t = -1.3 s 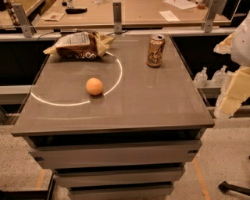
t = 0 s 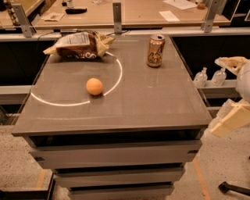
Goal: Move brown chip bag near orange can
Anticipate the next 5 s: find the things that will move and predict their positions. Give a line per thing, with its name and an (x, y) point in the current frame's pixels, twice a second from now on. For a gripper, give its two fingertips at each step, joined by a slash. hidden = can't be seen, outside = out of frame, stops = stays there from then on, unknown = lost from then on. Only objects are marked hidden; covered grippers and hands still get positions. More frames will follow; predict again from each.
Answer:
robot gripper: (211, 131)/(216, 61) (198, 125)/(221, 56) (185, 118)/(225, 51) (175, 114)/(214, 57) (164, 105)/(200, 59) (160, 104)/(198, 60) (139, 102)/(187, 67) (121, 82)/(177, 59) (107, 69)/(166, 53) (90, 68)/(146, 48) (76, 69)/(126, 46)

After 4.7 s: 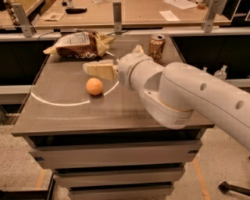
brown chip bag: (80, 45) (80, 45) (80, 45) (80, 45) (80, 45) (78, 45) (74, 43) (75, 43) (83, 43) (103, 50) (119, 60)
orange can: (156, 51) (156, 51) (156, 51) (156, 51) (156, 51) (156, 51) (156, 51) (156, 51) (156, 51) (158, 51) (164, 54)
robot gripper: (84, 68)/(139, 46) (73, 67)/(122, 44) (64, 62)/(110, 40) (68, 57)/(110, 36) (72, 61)/(111, 39) (76, 61)/(107, 41) (81, 52)/(98, 39) (91, 41)/(96, 39) (102, 37)/(105, 35) (123, 44)/(126, 42) (143, 58)/(146, 55)

